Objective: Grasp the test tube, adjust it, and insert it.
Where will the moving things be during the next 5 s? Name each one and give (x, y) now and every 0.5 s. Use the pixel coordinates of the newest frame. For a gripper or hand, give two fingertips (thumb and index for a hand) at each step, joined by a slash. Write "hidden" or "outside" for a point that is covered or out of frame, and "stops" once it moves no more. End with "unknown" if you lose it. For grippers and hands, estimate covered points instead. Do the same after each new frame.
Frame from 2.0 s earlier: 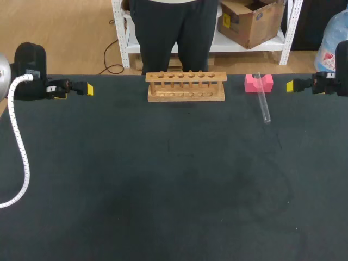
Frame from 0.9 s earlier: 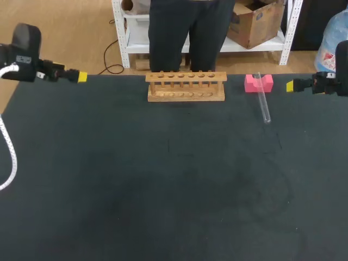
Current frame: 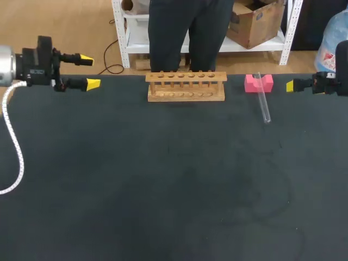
robot's left gripper: (93, 63)/(98, 82) (114, 59)/(118, 77) (121, 59)/(124, 76) stops
robot's right gripper: (288, 88)/(313, 90) (288, 88)/(313, 90) (288, 88)/(313, 90) (288, 88)/(313, 90) (277, 77)/(303, 75) (252, 78)/(280, 75) (250, 83)/(280, 78) (255, 86)/(285, 79) (250, 92)/(280, 87) (249, 94)/(277, 90) (249, 96)/(277, 92)

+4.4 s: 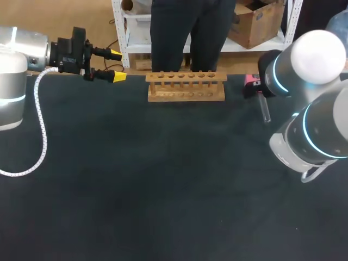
clear glass test tube: (262, 98) (262, 98) (262, 98) (262, 98) (262, 98) (263, 98) (265, 96) (267, 93) (267, 89) (255, 83) (232, 83)
robot's right gripper: (249, 94)/(277, 90) (250, 96)/(277, 92) (255, 98)/(269, 95) (256, 98)/(267, 96) (256, 99)/(267, 97) (259, 98)/(266, 97) (260, 98)/(267, 98) (262, 94)/(269, 94) (265, 88)/(272, 88) (253, 80)/(261, 80) (229, 81)/(237, 81)

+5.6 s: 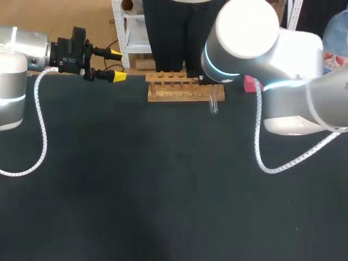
clear glass test tube: (210, 83) (200, 84) (198, 85) (197, 87) (196, 92) (196, 93) (199, 87) (206, 79) (215, 78) (218, 77) (218, 78)
hand on the left: outside outside outside outside outside outside outside outside (154, 32)/(152, 38) (157, 34)/(156, 40) (184, 28)/(184, 38)
robot's right gripper: (207, 83)/(214, 82) (196, 86)/(203, 85) (194, 87)/(201, 86) (194, 90)/(201, 89) (193, 93)/(199, 93) (192, 93)/(199, 93) (193, 90)/(200, 89) (206, 80)/(213, 80) (214, 78)/(222, 78) stops

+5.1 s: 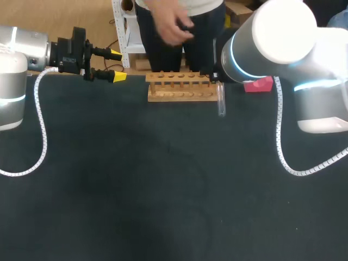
clear glass test tube: (218, 78) (218, 78) (219, 79) (220, 79) (220, 79) (207, 80) (199, 81) (197, 84) (196, 88) (196, 90) (203, 84)
hand on the left: (192, 25)/(192, 36) (217, 39)/(213, 47) (213, 49)/(212, 55) outside outside outside outside outside outside outside outside
robot's right gripper: (216, 78)/(223, 78) (216, 78)/(223, 78) (216, 78)/(223, 78) (215, 78)/(223, 78) (217, 79)/(224, 78) (205, 80)/(212, 80) (196, 84)/(202, 83) (195, 87)/(201, 86) (194, 90)/(200, 90) (193, 92)/(200, 92) (196, 85)/(203, 85)

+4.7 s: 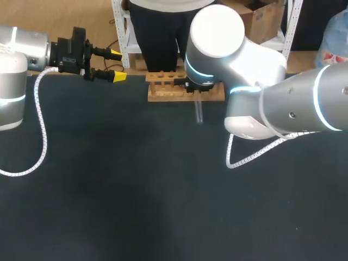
clear glass test tube: (196, 90) (208, 80) (219, 75) (227, 77) (228, 78) (226, 73) (217, 61) (213, 51) (209, 42) (207, 41) (205, 46)
robot's right gripper: (194, 91)/(200, 91) (202, 82)/(208, 81) (219, 78)/(226, 78) (224, 78)/(231, 77) (226, 79)/(233, 78) (223, 73)/(230, 73) (212, 59)/(219, 59) (205, 42)/(212, 42) (207, 34)/(214, 34) (203, 34)/(210, 34) (203, 39)/(209, 39)

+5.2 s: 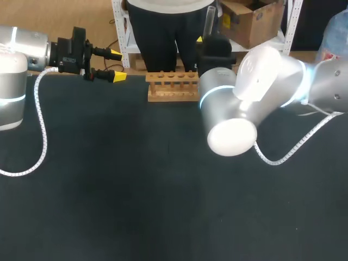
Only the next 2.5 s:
clear glass test tube: (204, 47) (204, 50) (203, 55) (202, 60) (201, 64) (201, 66)
robot's right gripper: (202, 40)/(209, 40) (202, 42)/(209, 42) (202, 47)/(209, 47) (199, 55)/(205, 55) (198, 60)/(205, 60) (199, 63)/(205, 62)

